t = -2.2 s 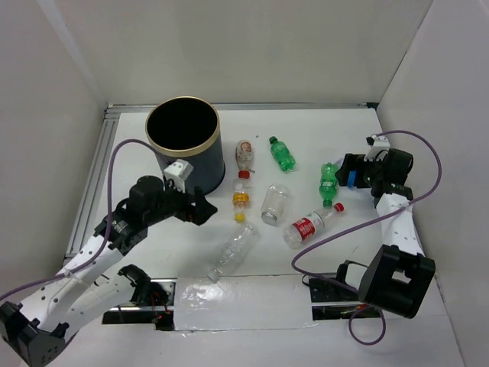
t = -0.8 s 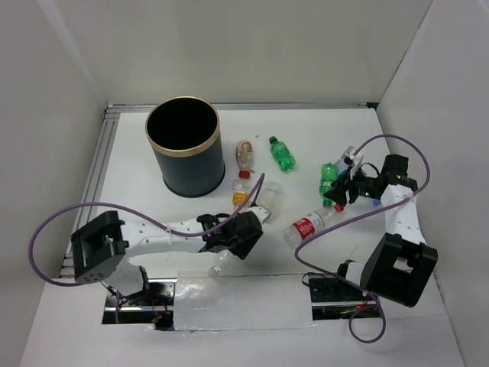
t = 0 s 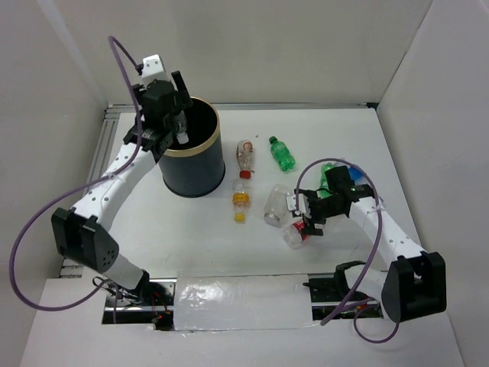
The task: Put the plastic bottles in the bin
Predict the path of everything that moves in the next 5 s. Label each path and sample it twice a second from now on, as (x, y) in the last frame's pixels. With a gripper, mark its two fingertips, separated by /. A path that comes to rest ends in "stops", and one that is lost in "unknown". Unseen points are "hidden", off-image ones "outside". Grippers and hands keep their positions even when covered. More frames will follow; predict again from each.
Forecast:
tall clear bottle: (178, 120) hidden (167, 138) (169, 133) (167, 136) (168, 136) (169, 135) (169, 135) hidden (169, 135) (169, 135)
large red-label bottle: (313, 226) (313, 224) (297, 143) (208, 102) (170, 118) (188, 131) (200, 137) stops
small yellow-cap bottle: (241, 200) (241, 200) (241, 200) (241, 200) (241, 200) (243, 201) (245, 187) (247, 173) hidden hidden hidden
green soda bottle: (329, 183) (329, 183) (329, 183) hidden (329, 183) (329, 183) (329, 183) (329, 183) (329, 183) (329, 178) (264, 100)
wide clear jar: (277, 205) (276, 204) (267, 201) (271, 203) (277, 205) (278, 204) (274, 203) (270, 202) (274, 203) (276, 203) (271, 202)
robot's left gripper: (156, 97)/(180, 89) (201, 118)/(230, 122) (216, 201)/(241, 206) (213, 217)/(238, 220) (215, 216)/(240, 220) (228, 201)/(251, 204) (238, 194)/(252, 196) (209, 108)/(227, 106) (170, 114)/(197, 107) (234, 154)/(260, 162) (250, 206)/(272, 218)
robot's right gripper: (299, 232)/(294, 206) (307, 238)/(302, 223) (290, 147)/(292, 132) (187, 94)/(189, 80) (150, 125)/(150, 105) (232, 80)/(245, 69) (293, 143)/(309, 135) (316, 167)/(337, 165) (319, 179)/(340, 179) (321, 181)/(330, 181) (256, 97)/(261, 82)

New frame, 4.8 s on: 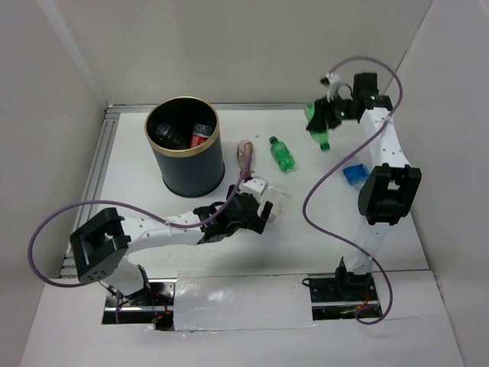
green soda bottle: (317, 126) (209, 86) (183, 114) (181, 134) (180, 143) hidden hidden hidden hidden hidden hidden
wide clear jar: (274, 203) (268, 201) hidden (274, 186) (242, 162) (187, 127) (188, 130) (193, 129) stops
blue-label bottle: (358, 180) (359, 180) (359, 180) (359, 180) (359, 180) (359, 181) (355, 180) (336, 151) (215, 66) (183, 115) (174, 136)
robot's left gripper: (243, 205)/(265, 216) (254, 207)/(276, 218) (255, 206)/(277, 216) (266, 201)/(285, 210) (239, 130)/(265, 134) (159, 125)/(185, 117) (214, 139)/(237, 142) (237, 204)/(257, 212) (236, 228)/(256, 237) (230, 229)/(252, 239) (244, 190)/(268, 198)
robot's right gripper: (306, 129)/(315, 123) (189, 93)/(191, 75) (188, 95)/(197, 73) (320, 105)/(340, 99) (362, 164)/(371, 165) (354, 174)/(375, 176) (346, 186)/(365, 184) (336, 155)/(344, 151) (207, 75)/(211, 59) (164, 119)/(171, 101) (221, 83)/(236, 69)

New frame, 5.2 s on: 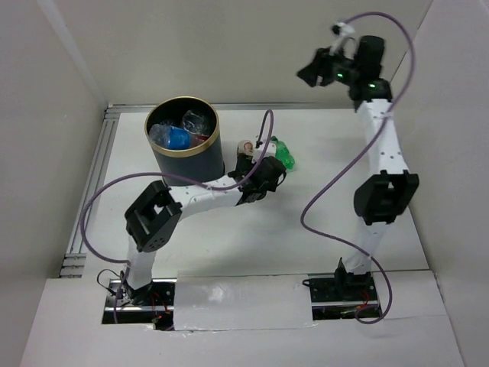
blue-label bottle: (175, 138) (189, 137) (196, 136) hidden (196, 136) stops
small red-cap bottle: (244, 158) (244, 157) (240, 133) (227, 92) (175, 110) (170, 119) hidden hidden hidden hidden hidden
green soda bottle: (282, 154) (282, 154) (282, 154) (282, 154) (282, 154) (281, 154) (279, 155) (253, 154) (231, 153) stops
robot's left gripper: (243, 173)/(267, 178) (233, 169)/(252, 172) (234, 171)/(245, 173) (207, 106)/(223, 104) (166, 140)/(180, 137) (157, 143)/(184, 134) (146, 152)/(175, 146) (160, 207)/(184, 201) (165, 221)/(188, 212) (168, 223)/(191, 215) (171, 225)/(194, 217)
robot's right gripper: (296, 74)/(307, 69) (332, 134)/(343, 133) (311, 145)/(325, 142) (289, 146)/(305, 142) (275, 148)/(291, 142) (276, 149)/(293, 144) (274, 153)/(281, 149) (256, 103)/(262, 96) (181, 85)/(184, 78) (251, 100)/(266, 90) (235, 148)/(249, 140)

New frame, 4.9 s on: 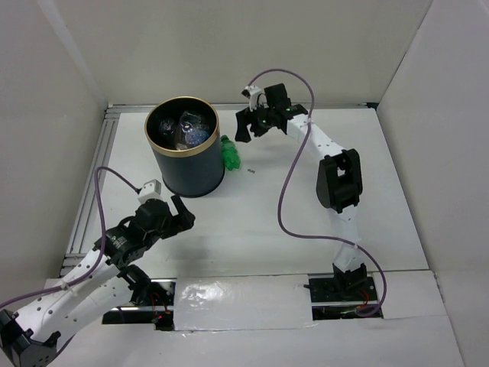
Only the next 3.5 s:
green soda bottle: (230, 153) (229, 153) (227, 152) (239, 116) (201, 93) (173, 114) (170, 132) (164, 141)
robot's left gripper: (170, 224)/(193, 216) (174, 227)/(196, 219) (174, 227)/(197, 220) (177, 228)/(200, 220) (180, 230)/(202, 223) (180, 231)/(201, 225) (180, 231)/(202, 225) (199, 217)/(221, 219)
robot's right gripper: (236, 139)/(250, 131) (223, 162)/(237, 154) (225, 166)/(235, 161) (248, 142)/(259, 136) (193, 107)/(202, 89) (181, 132)/(189, 115) (186, 127)/(199, 103) (290, 141)/(316, 129)

